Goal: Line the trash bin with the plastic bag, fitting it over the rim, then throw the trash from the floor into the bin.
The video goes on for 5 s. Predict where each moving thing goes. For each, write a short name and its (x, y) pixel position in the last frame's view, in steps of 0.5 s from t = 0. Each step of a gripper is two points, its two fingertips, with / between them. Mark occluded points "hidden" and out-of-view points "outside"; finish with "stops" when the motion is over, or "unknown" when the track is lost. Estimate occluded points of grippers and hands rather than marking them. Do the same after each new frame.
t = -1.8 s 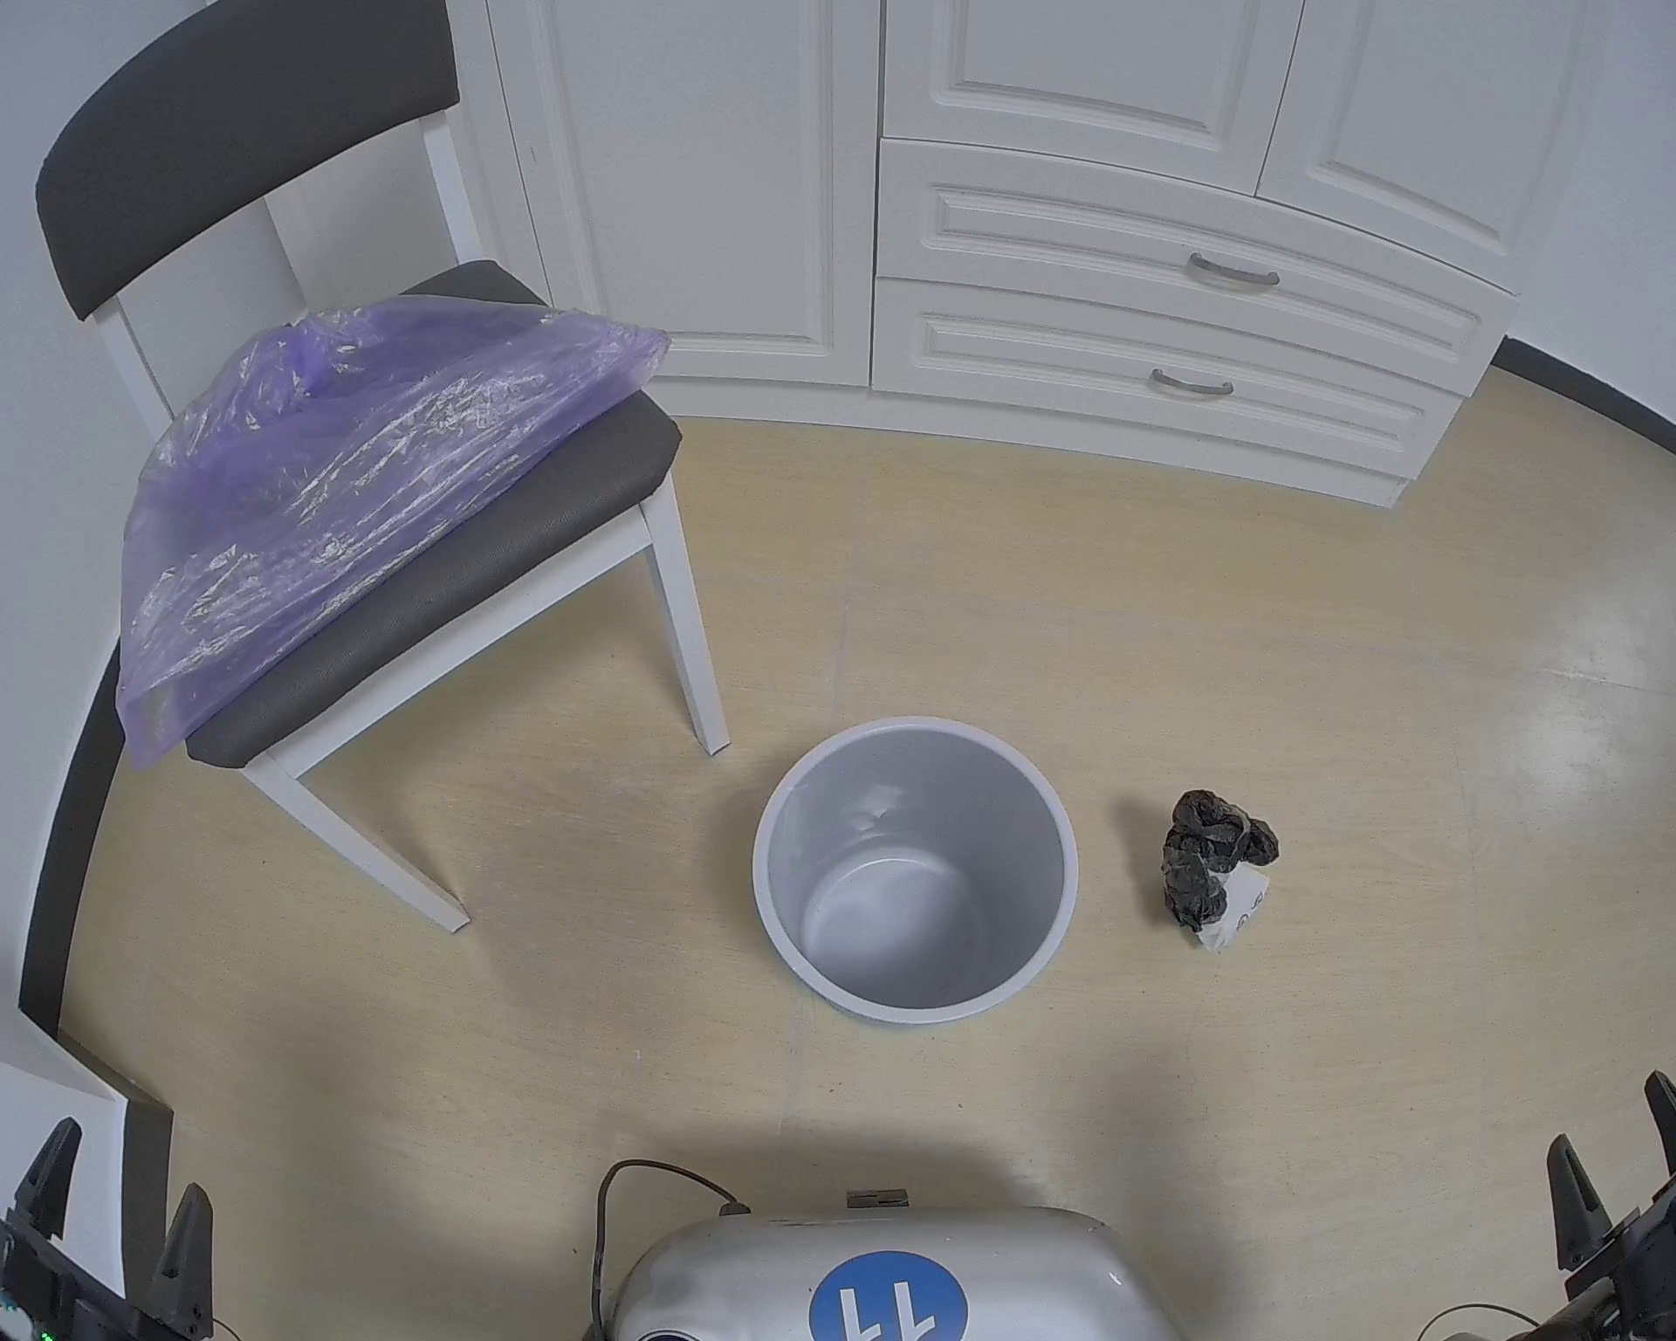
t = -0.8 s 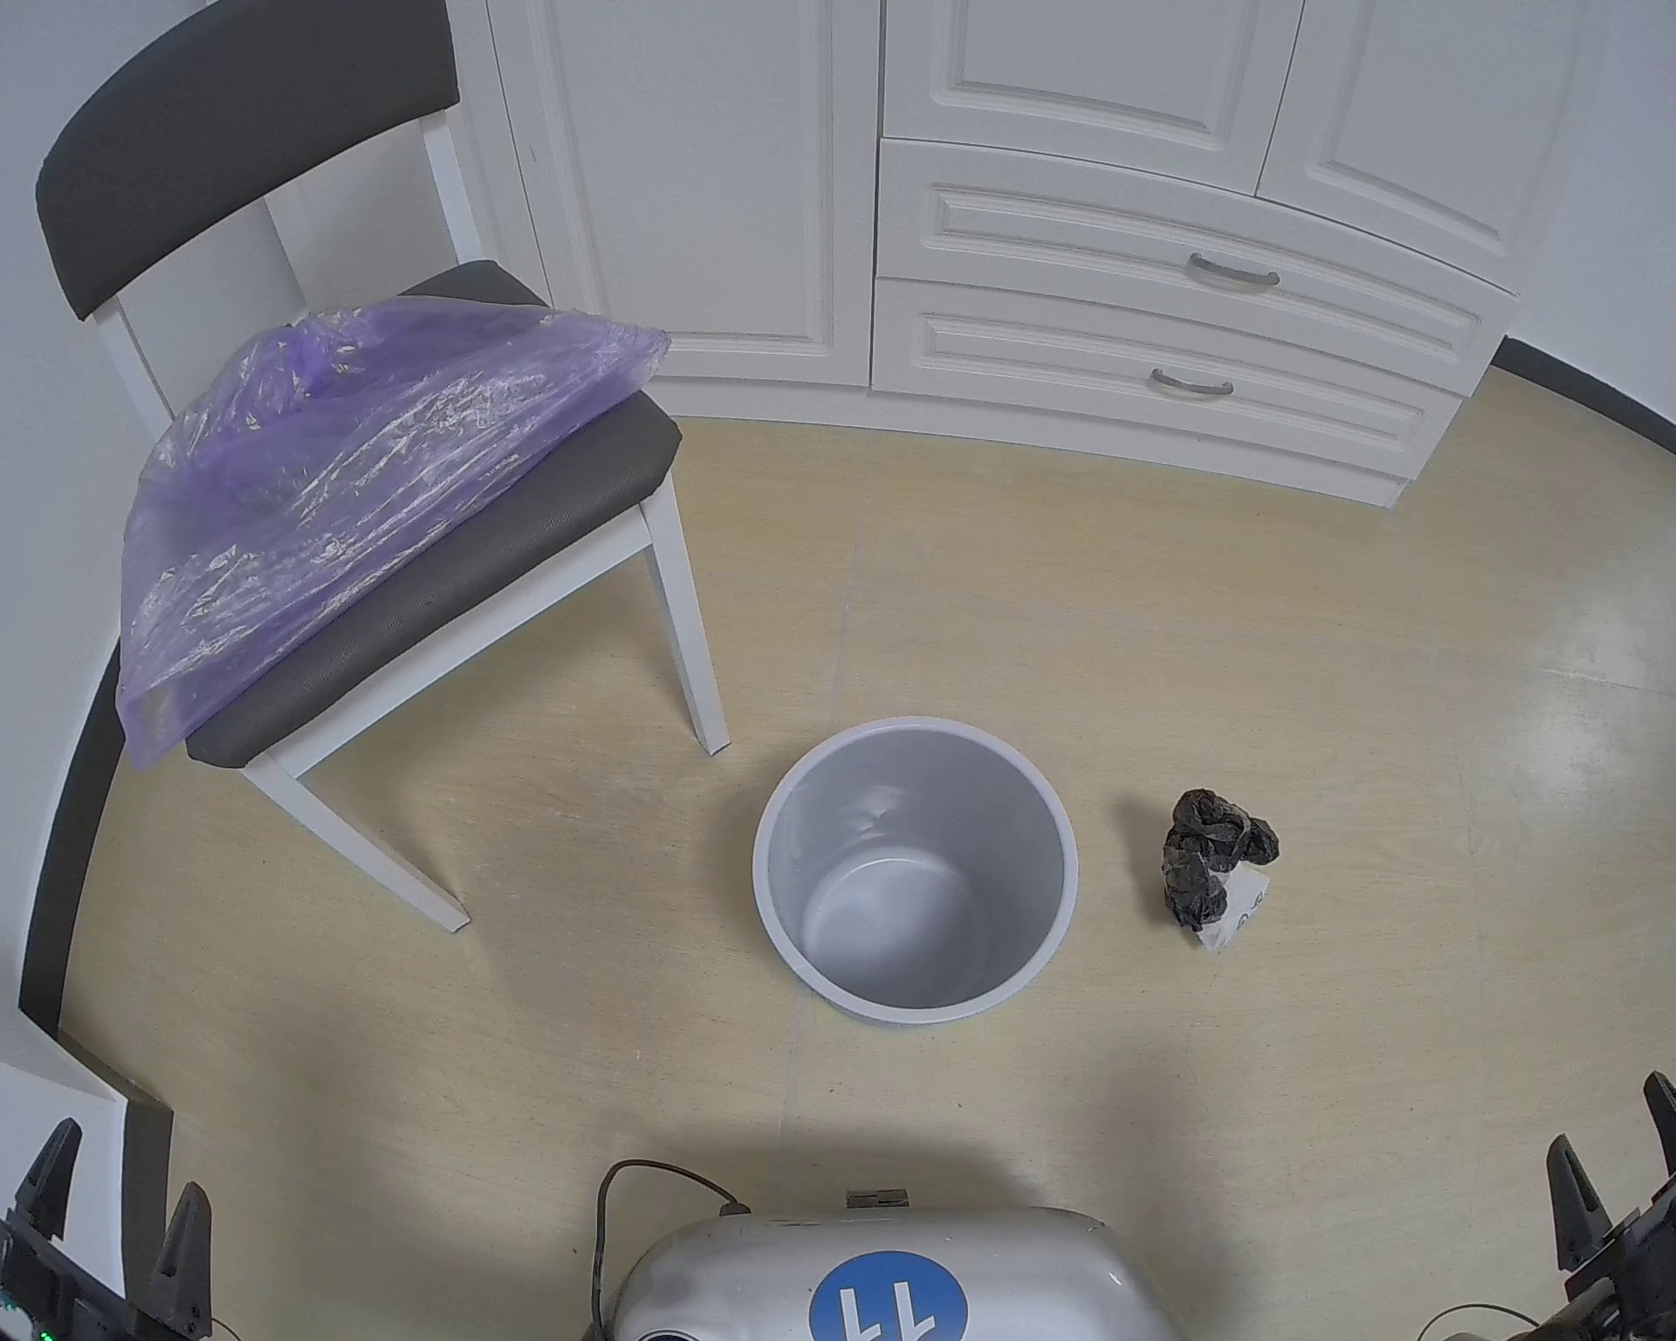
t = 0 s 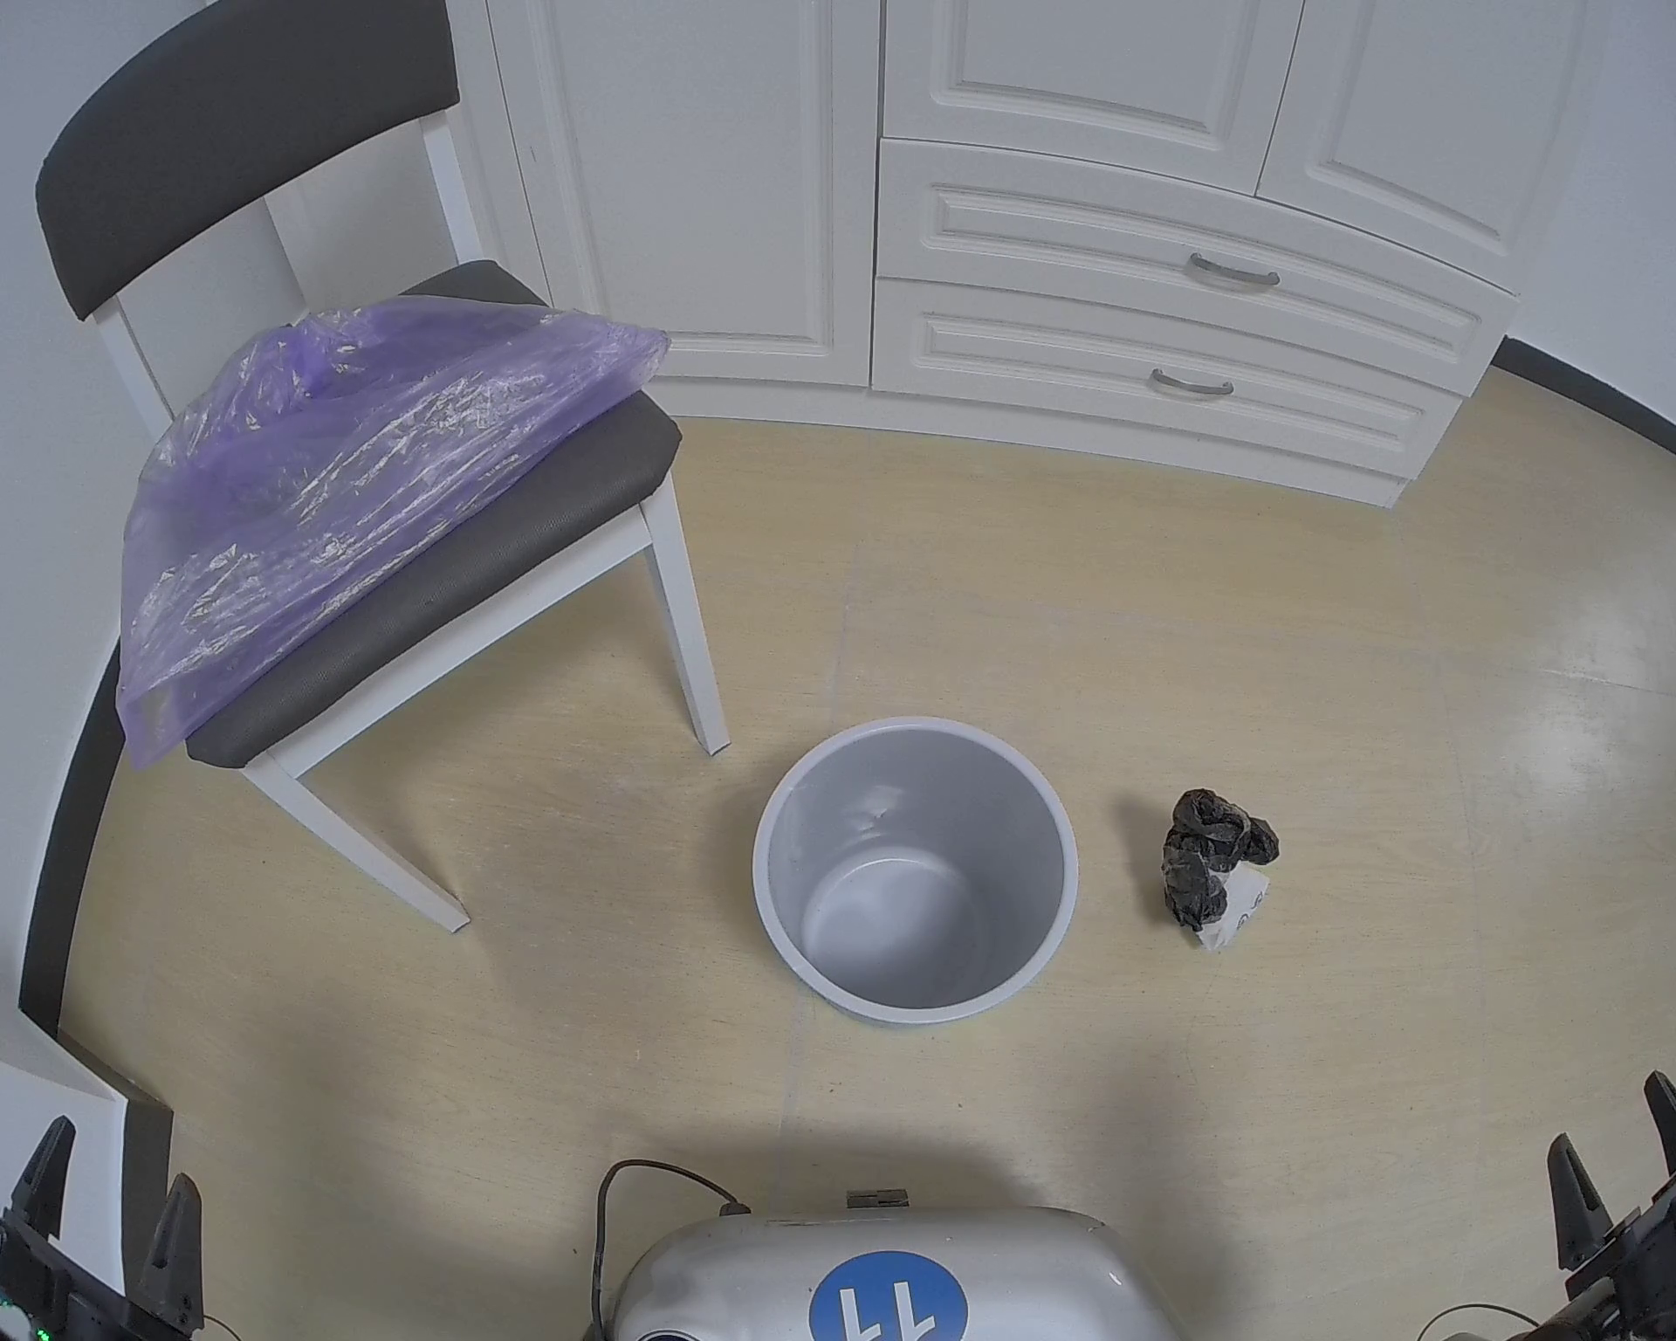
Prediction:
robot's left gripper: (70, 1124)/(184, 1176) (76, 1122)/(201, 1191) (71, 1124)/(185, 1177) (64, 1108)/(177, 1170) (20, 1067)/(143, 1148) outside/(110, 1043) outside/(89, 903) outside/(106, 893) (28, 781)/(147, 808) (48, 766)/(160, 774) (55, 741)/(162, 734)
robot's right gripper: (1560, 1141)/(1649, 1082) (1554, 1148)/(1650, 1079) (1564, 1138)/(1651, 1080) (1566, 1136)/(1657, 1067) (1647, 1065)/outside outside outside (1647, 658)/outside (1570, 613)/(1652, 672) (1476, 528)/(1568, 623) (1445, 544)/(1541, 635)

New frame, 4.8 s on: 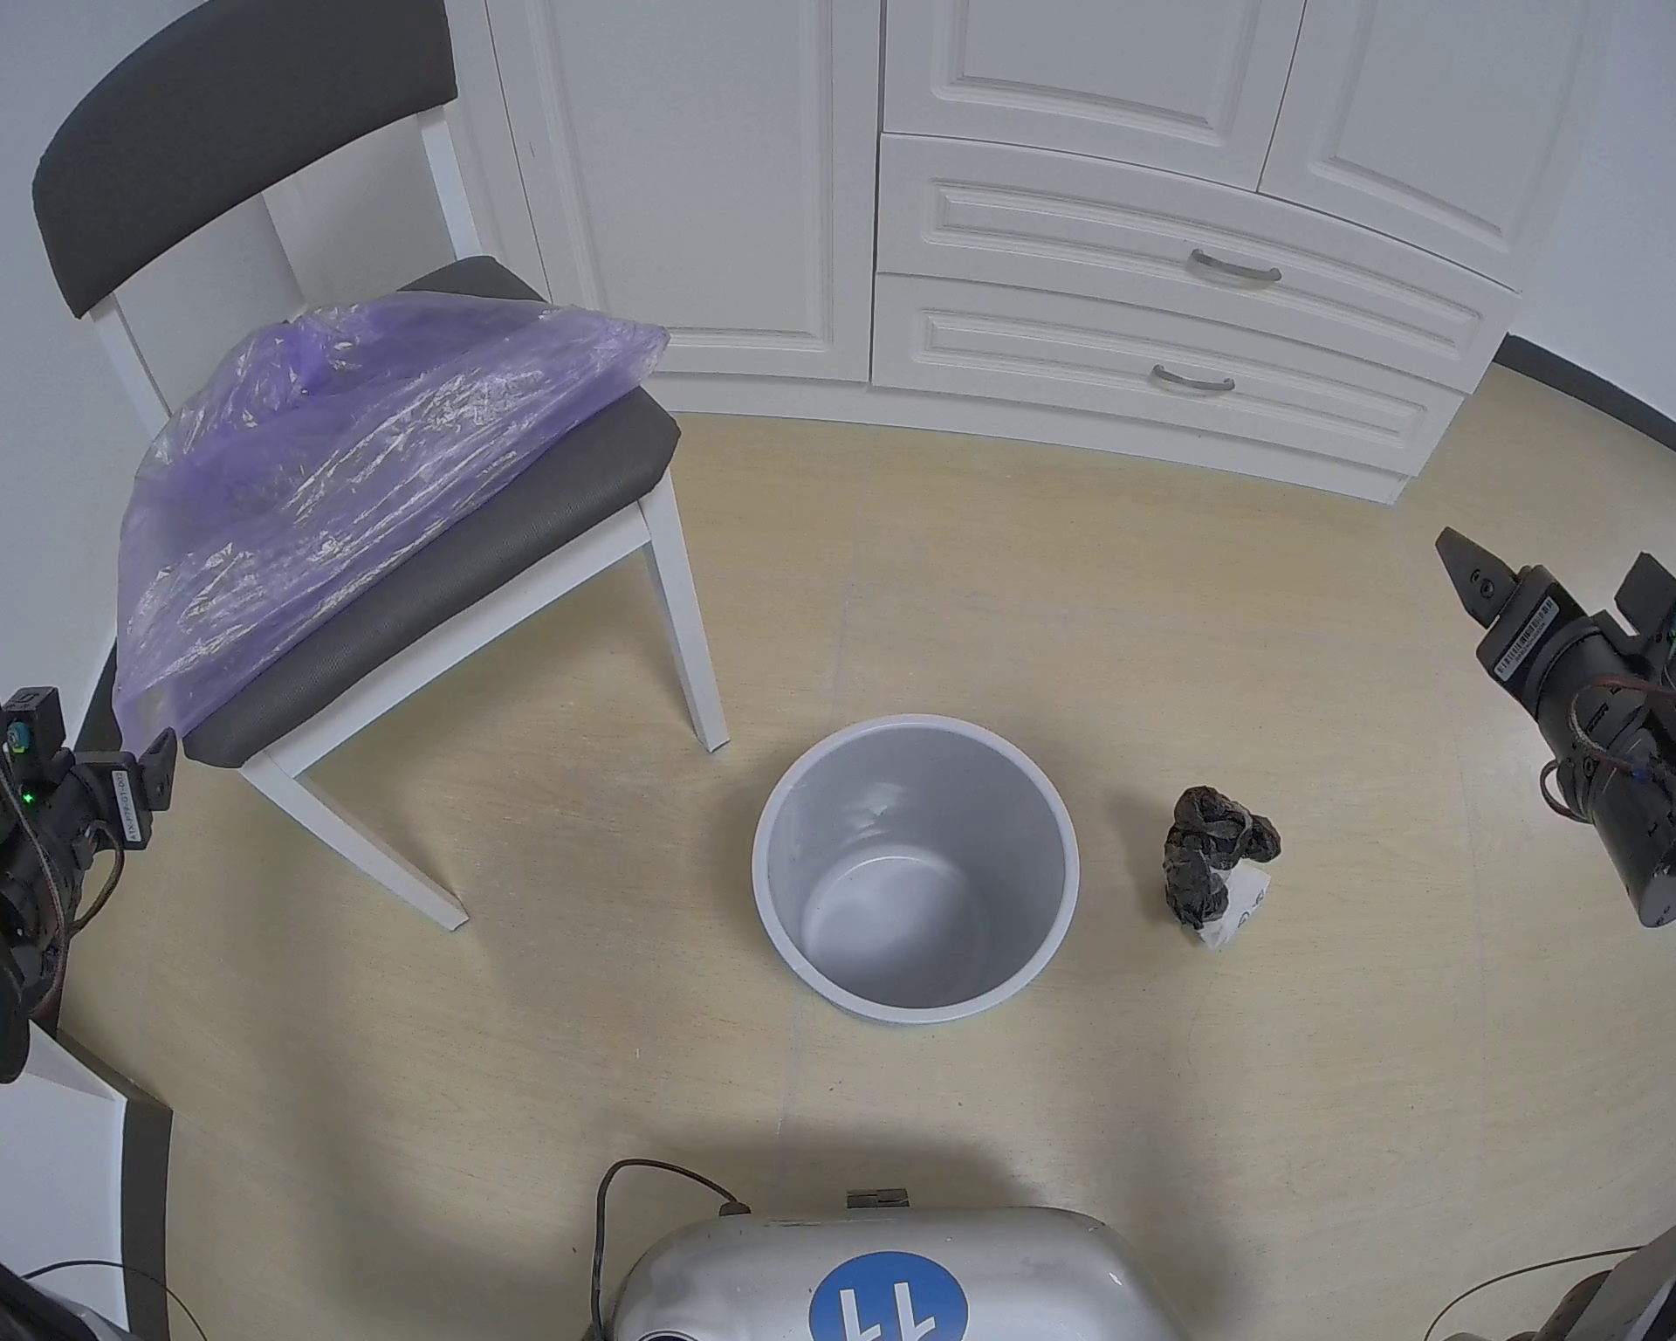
purple plastic bag: (346, 477) (343, 473) (340, 469) (337, 467) (334, 471) (330, 476) (333, 478) (351, 477) (372, 464) (404, 459) (443, 465)
robot's left gripper: (54, 741)/(163, 738) (56, 736)/(161, 718) (25, 680)/(128, 648) (5, 643)/(111, 610) (6, 641)/(113, 611) (58, 628)/(64, 626) (81, 627)/(87, 626) (132, 620)/(139, 618) (145, 506)/(153, 504) (237, 376)/(247, 374) (285, 356)/(295, 353)
robot's right gripper: (1450, 542)/(1546, 633) (1443, 544)/(1539, 635) (1451, 525)/(1544, 621) (1449, 522)/(1542, 619) (1446, 507)/(1537, 607) (1434, 527)/(1527, 622) (1387, 382)/(1502, 478) (1260, 419)/(1406, 492) (1236, 414)/(1386, 476) (1182, 529)/(1346, 559) (1087, 616)/(1265, 623)

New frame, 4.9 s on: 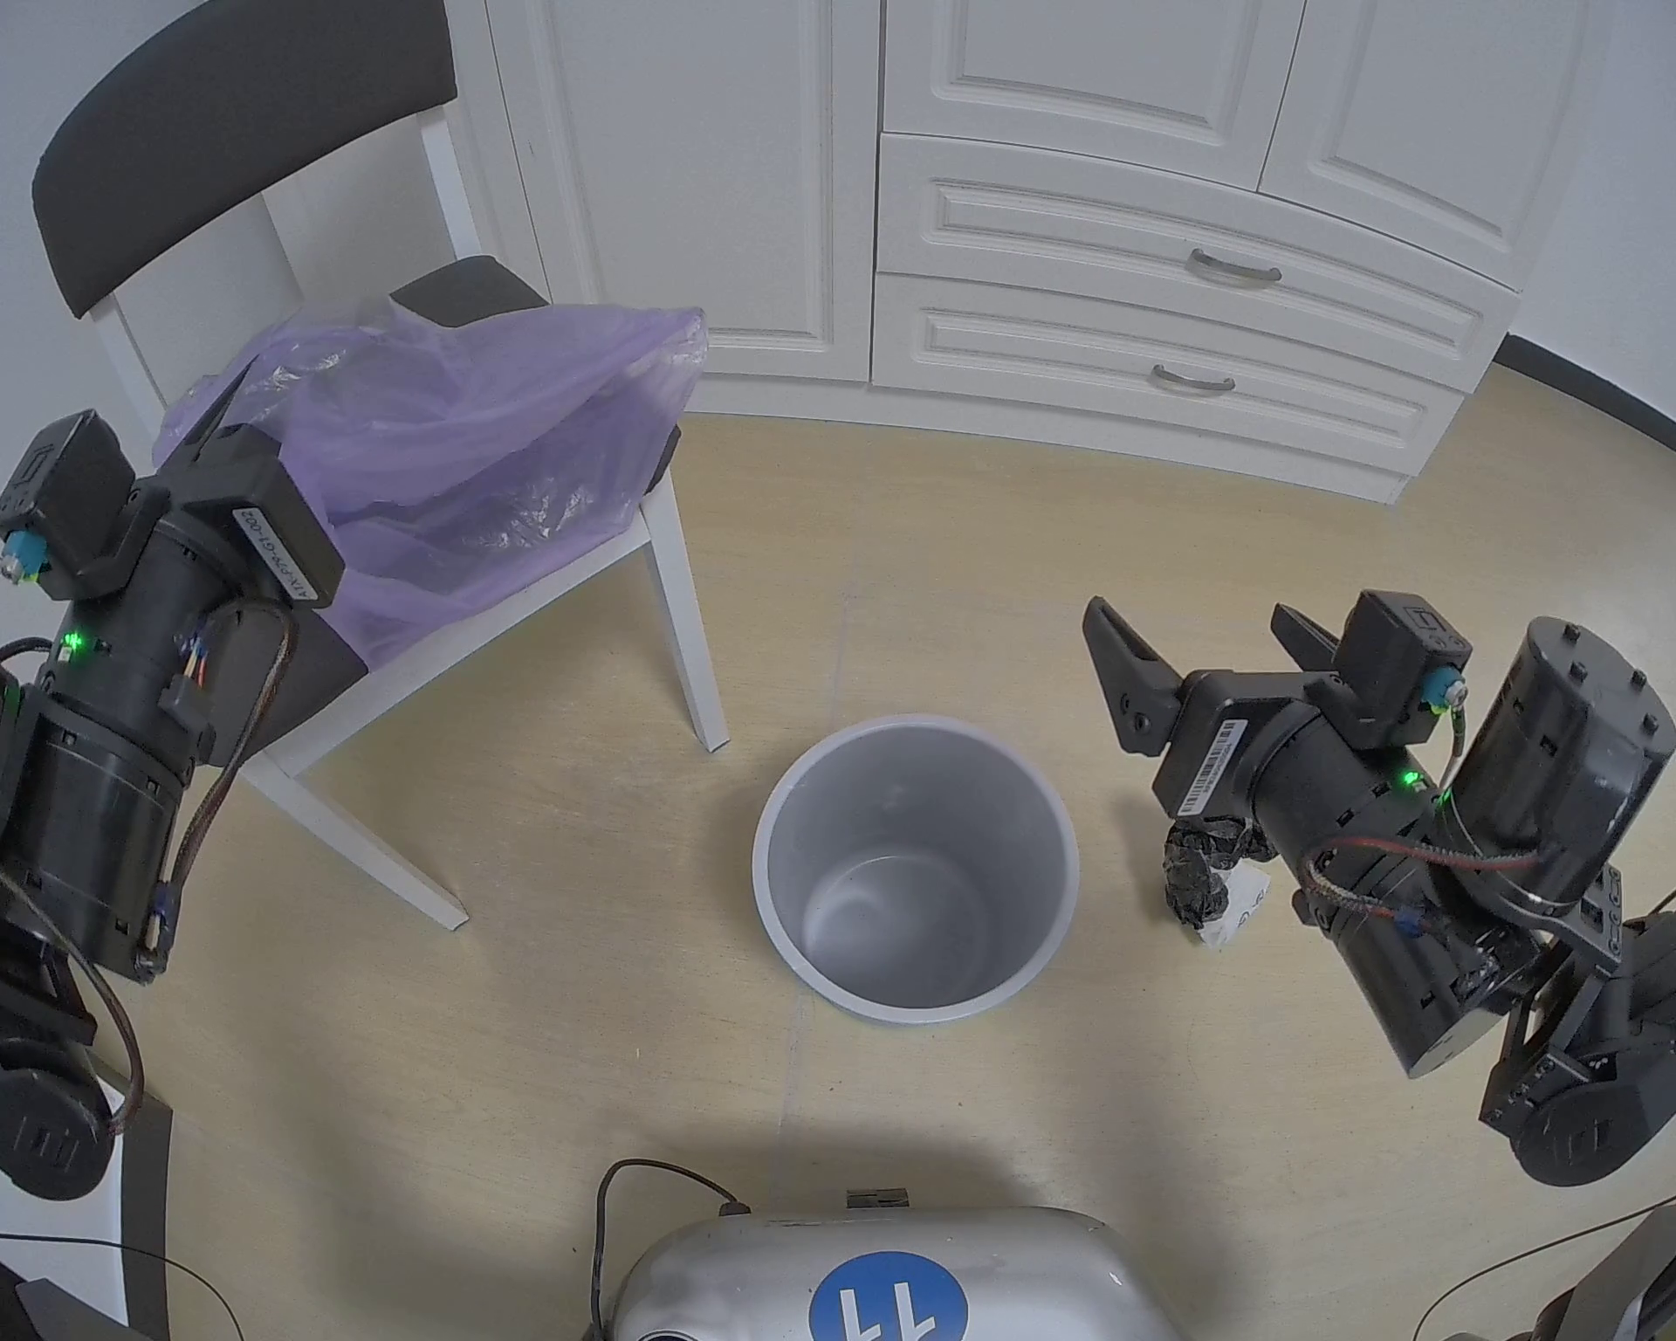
purple plastic bag: (432, 466) (482, 474) (508, 506) (516, 547) (507, 623) (473, 748) (447, 845) (442, 879) (469, 878) (517, 853) (545, 818)
robot's left gripper: (279, 366)/(289, 363) (304, 334)/(315, 331) (322, 323)/(335, 320) (338, 336)/(350, 334) (337, 331)/(350, 329) (340, 323)/(352, 321) (356, 332)/(369, 330) (372, 339)/(385, 337) (526, 378)/(540, 374) (582, 387)/(597, 383) (557, 343)/(571, 337)
robot's right gripper: (1101, 610)/(1277, 617) (1035, 669)/(1217, 663) (1019, 683)/(1201, 675) (1012, 691)/(1193, 682) (1000, 713)/(1179, 700) (886, 849)/(1070, 817) (834, 1049)/(1007, 970) (827, 1146)/(991, 1042) (798, 1128)/(966, 1030) (785, 1138)/(955, 1038) (756, 1191)/(921, 1090)

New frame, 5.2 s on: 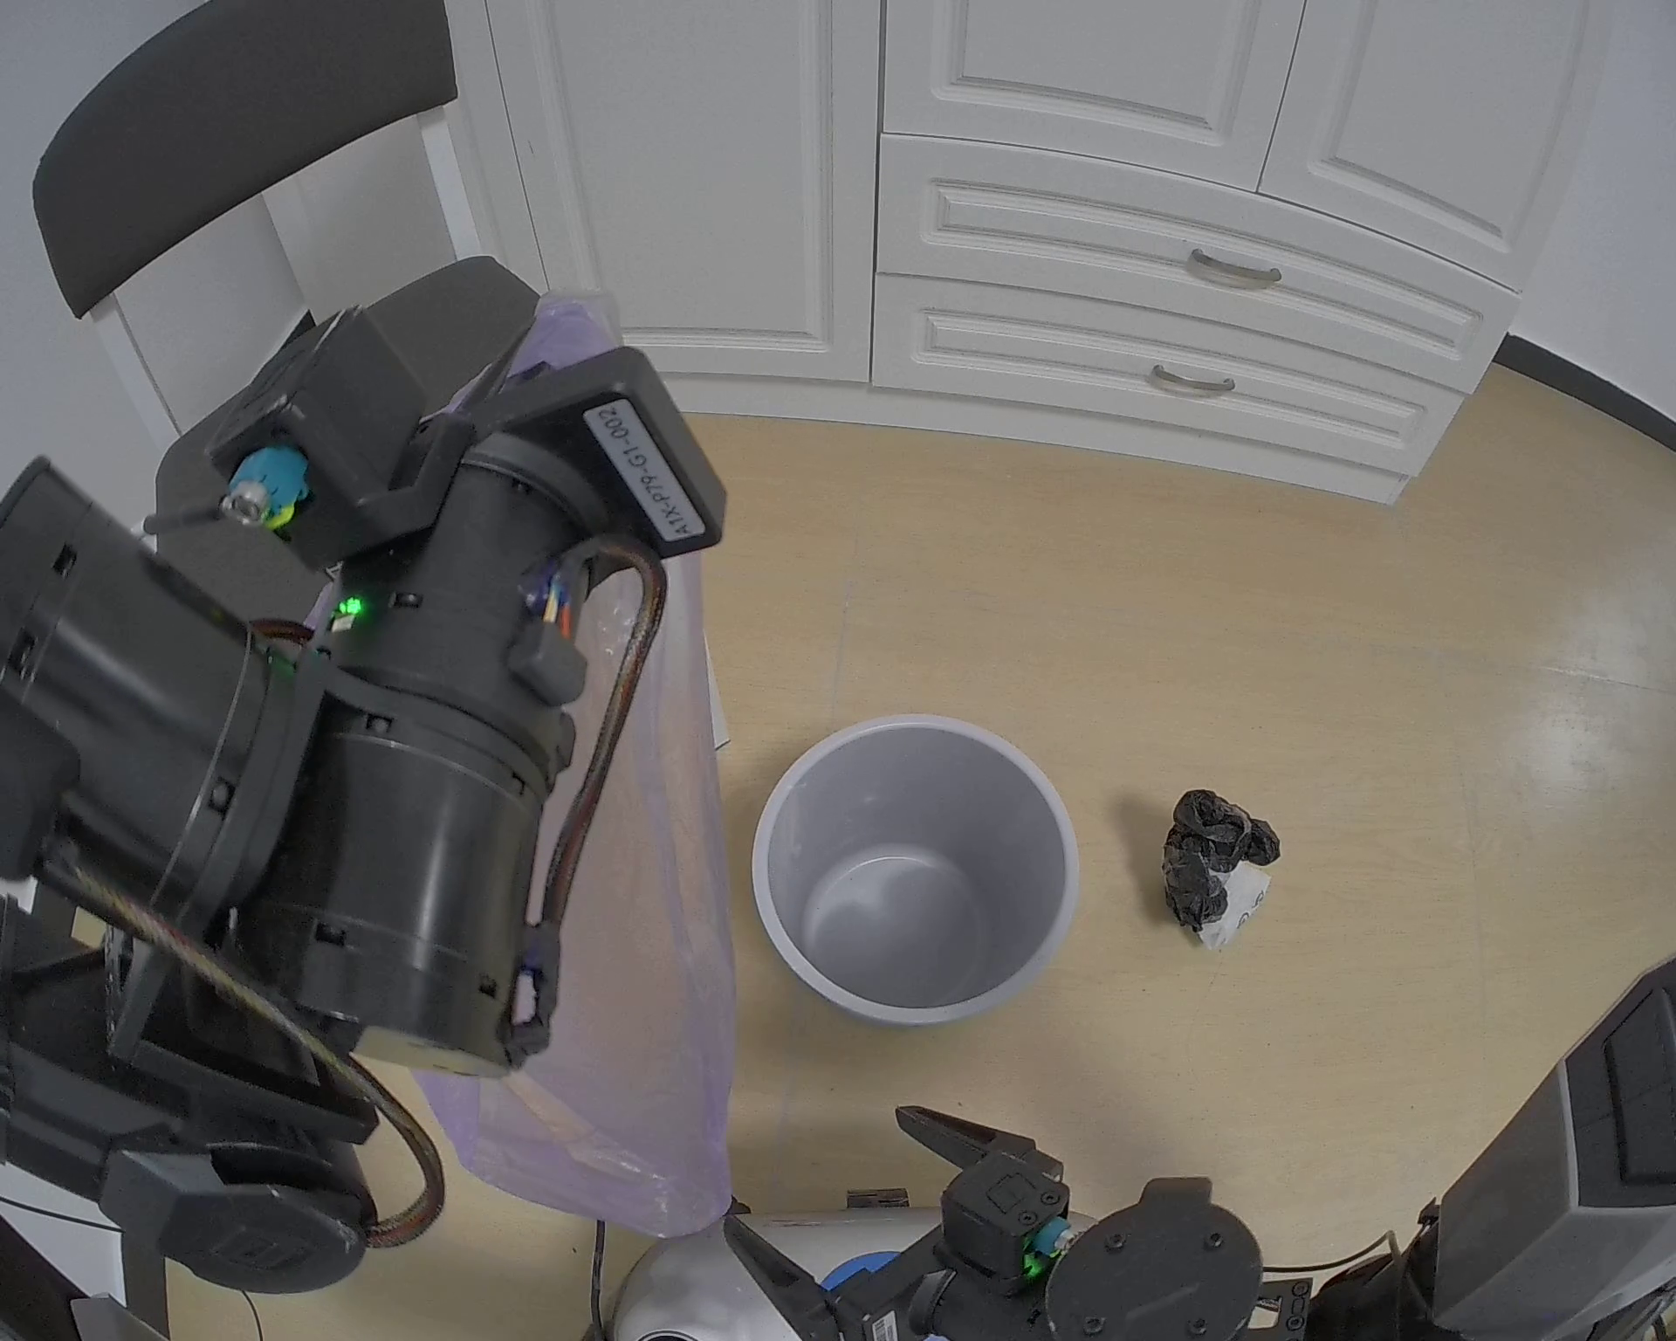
purple plastic bag: (550, 802) (621, 760) (657, 739) (651, 731) (638, 716) (634, 698) (631, 681) (670, 636) (631, 657) (597, 702) (594, 703)
robot's left gripper: (558, 334)/(571, 328) (559, 332)/(573, 326) (553, 323)/(566, 317) (557, 321)/(571, 314) (492, 257)/(505, 249) (382, 202)/(393, 193) (381, 223)/(393, 214) (374, 264)/(386, 256) (372, 259)/(384, 251) stops
robot's right gripper: (737, 1223)/(901, 1119) (671, 1201)/(835, 1120) (783, 1017)/(959, 949) (764, 994)/(924, 954) (770, 949)/(921, 930) (781, 938)/(931, 921) (896, 911)/(1041, 893) (977, 815)/(1106, 819) (895, 851)/(1021, 873) (820, 889)/(952, 908) (817, 899)/(950, 916)

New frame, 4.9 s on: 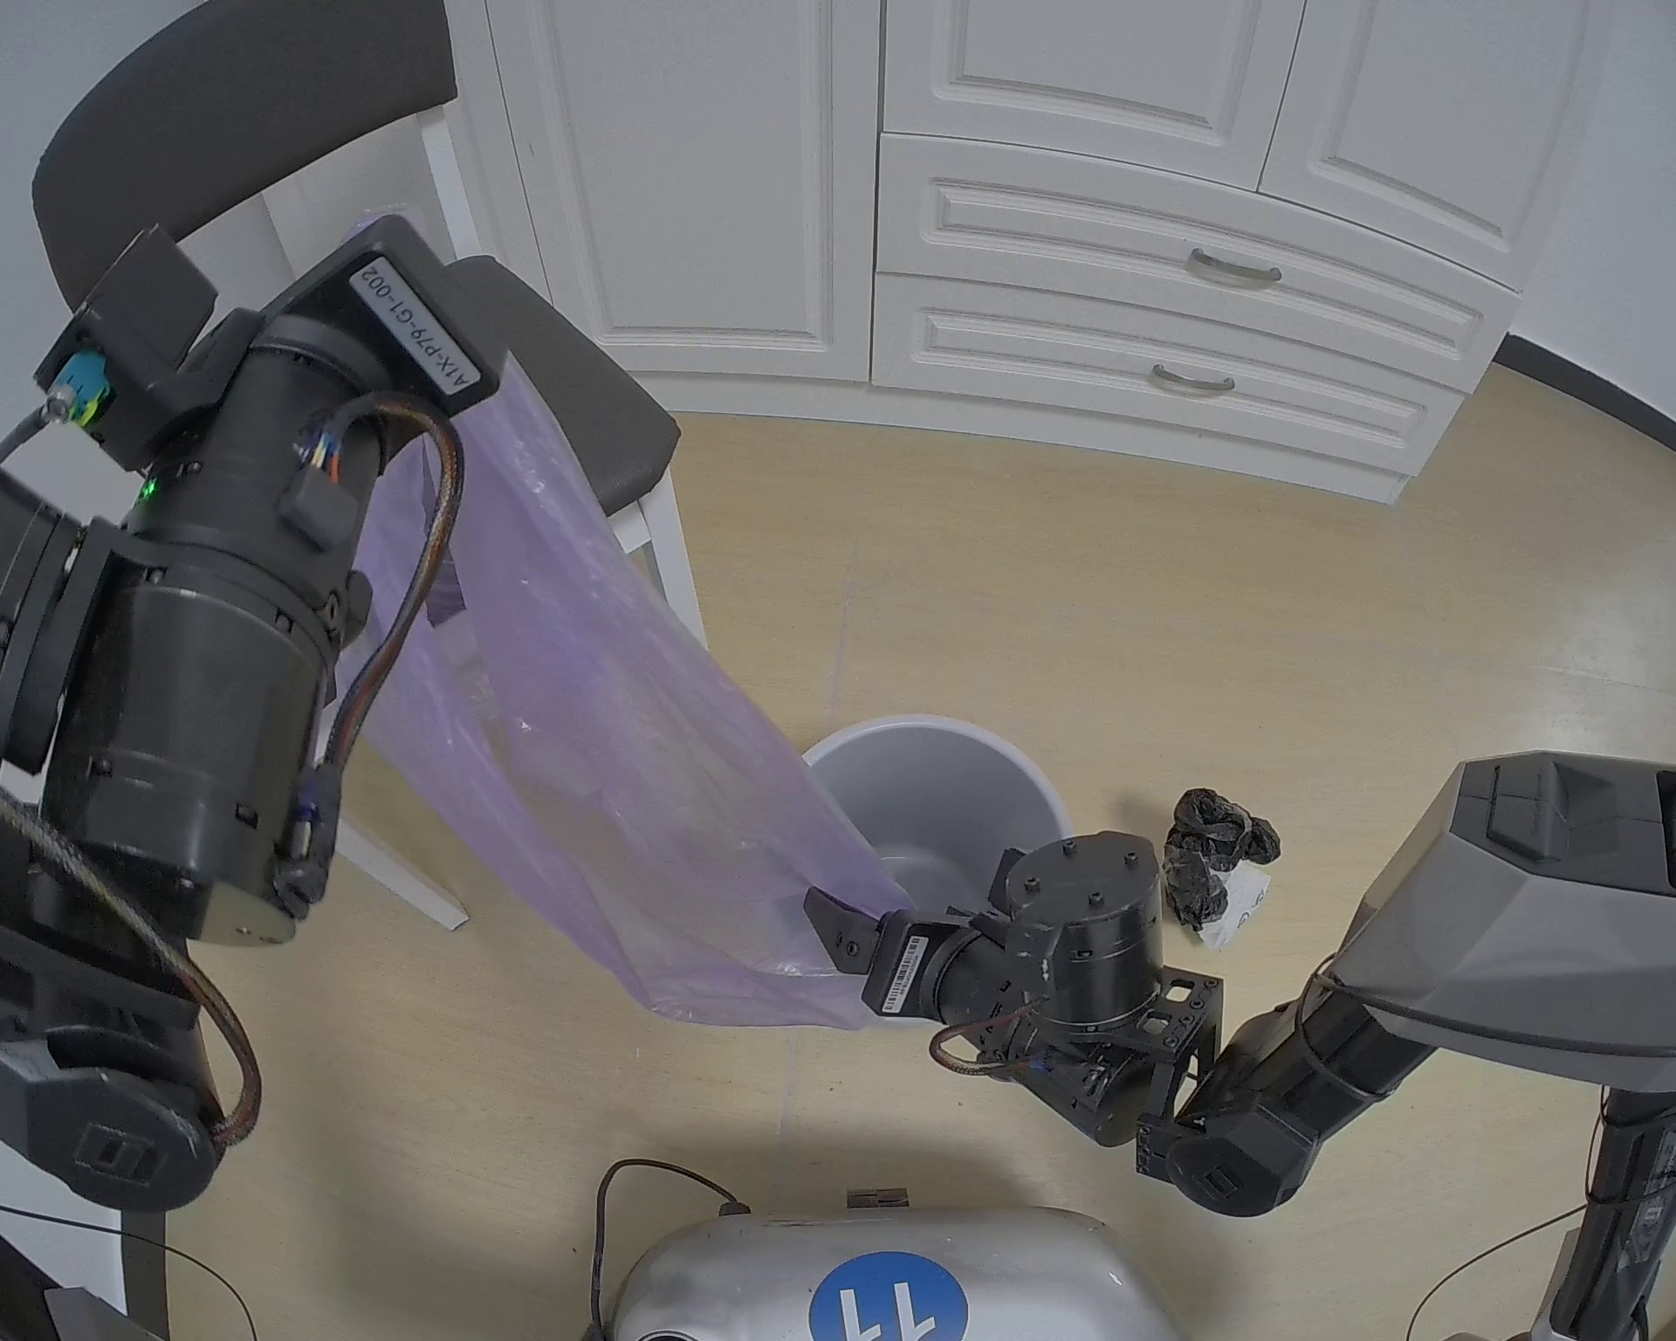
purple plastic bag: (592, 702) (605, 710) (631, 731) (790, 743) (984, 795) (1034, 850) (970, 812) (939, 762) (917, 761) (919, 791) (921, 822)
robot's left gripper: (374, 250)/(386, 242) (381, 258)/(392, 250) (401, 296)/(413, 289) (467, 378)/(479, 372) (640, 554)/(653, 553) (647, 682)/(660, 685) (507, 626)/(518, 629) (457, 604)/(467, 606) (444, 611)/(455, 613) (438, 712)/(447, 718) (395, 707)/(404, 713)
robot's right gripper: (818, 899)/(950, 916) (857, 905)/(910, 912) (934, 854)/(942, 855) (1138, 704)/(1146, 704) (1349, 685)/(1358, 682) (1427, 720)/(1436, 716) (1425, 746)/(1434, 742) (1414, 767)/(1423, 762) (1422, 762)/(1431, 758) stops

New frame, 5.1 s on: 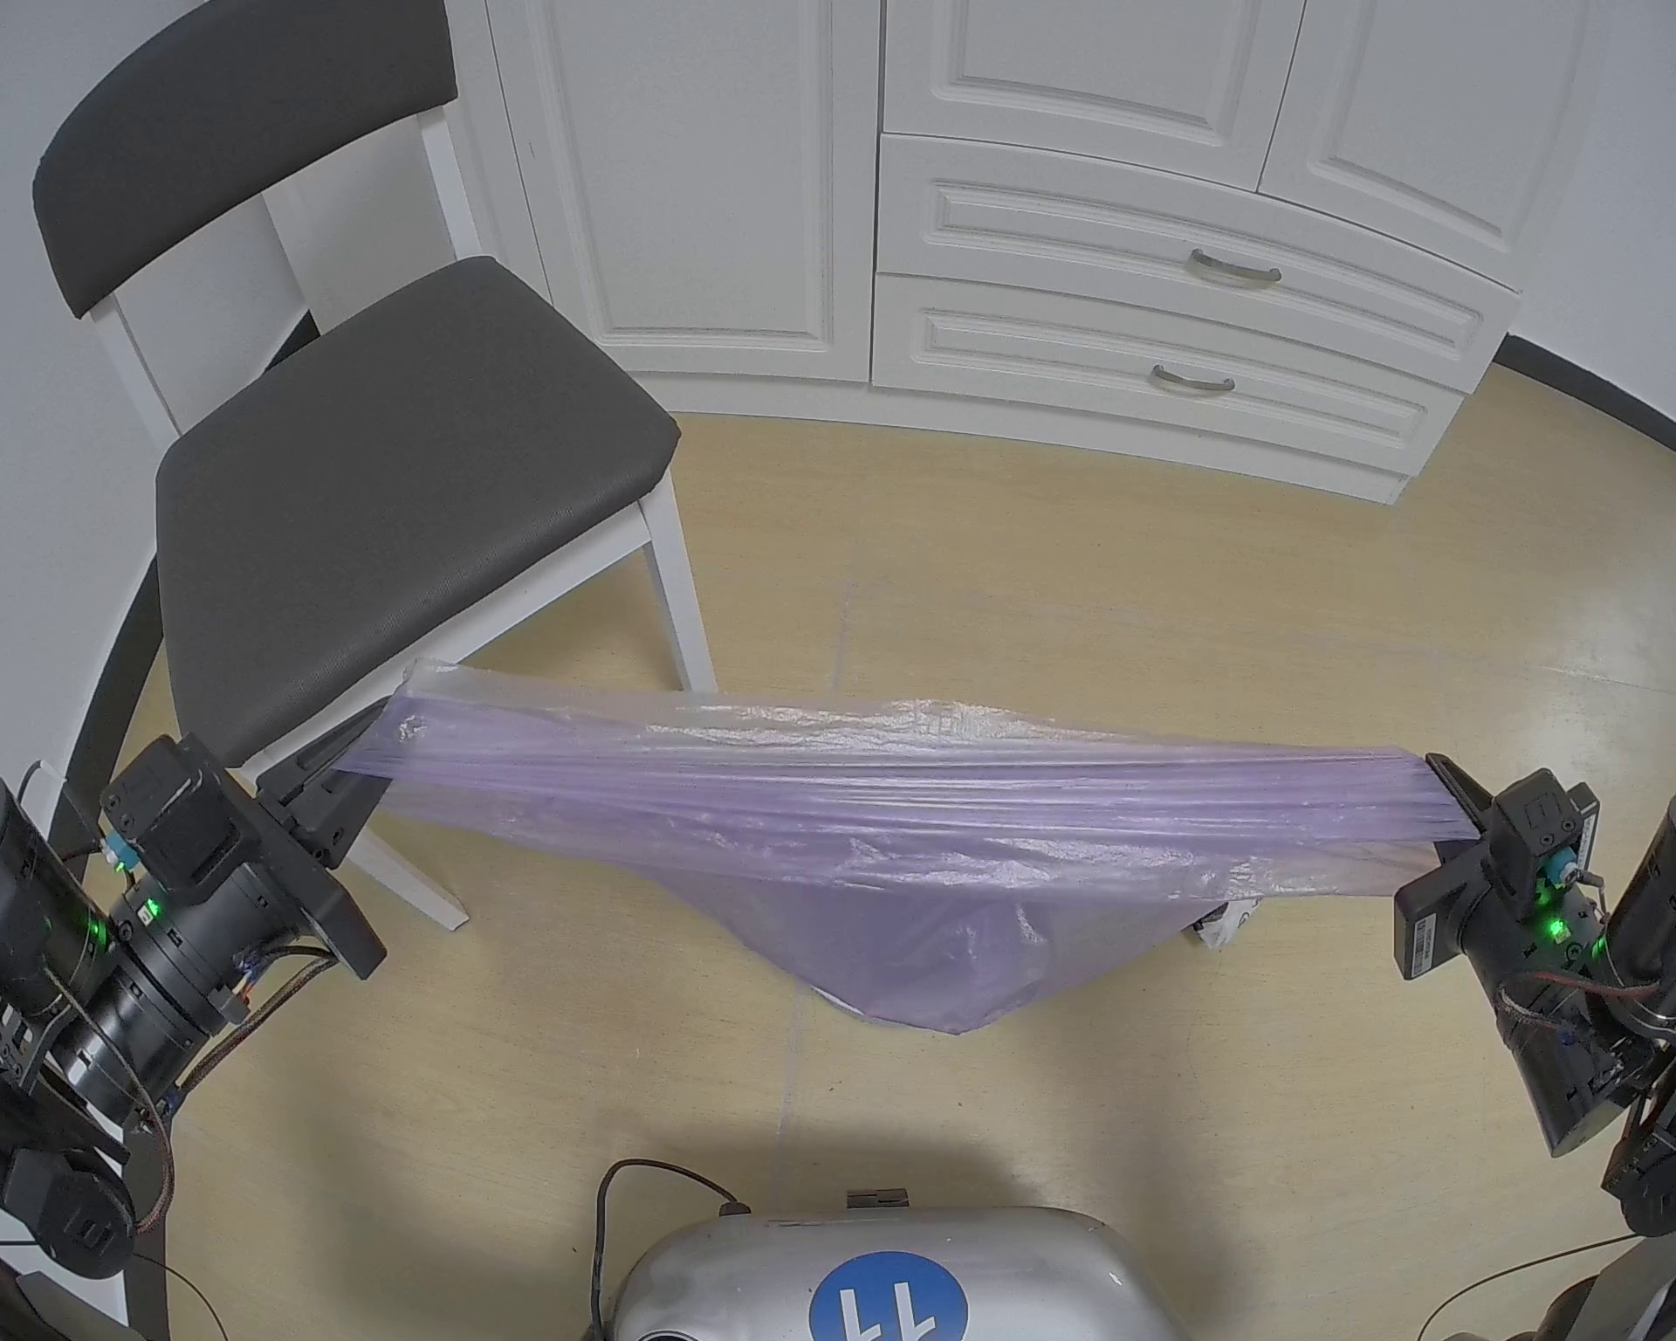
purple plastic bag: (922, 828) (923, 836) (926, 845) (934, 843) (950, 830) (972, 842) (961, 865) (972, 892) (983, 913) (969, 902) (959, 891)
robot's left gripper: (393, 704)/(401, 710) (391, 705)/(399, 711) (394, 714)/(403, 720) (440, 723)/(449, 728) (590, 667)/(601, 670) (689, 707)/(701, 710) (755, 747)/(768, 751) (842, 795)/(855, 799) (900, 827)/(913, 831) (921, 834)/(934, 837) (886, 793)/(898, 795)
robot's right gripper: (1431, 769)/(1439, 765) (1437, 790)/(1445, 785) (1436, 799)/(1444, 794) (1416, 783)/(1424, 779) (1335, 743)/(1344, 739) (1262, 752)/(1272, 748) (1229, 802)/(1238, 797) (1207, 820)/(1217, 815) (1159, 831)/(1169, 826) (1104, 812)/(1114, 808) (1100, 763)/(1110, 761)

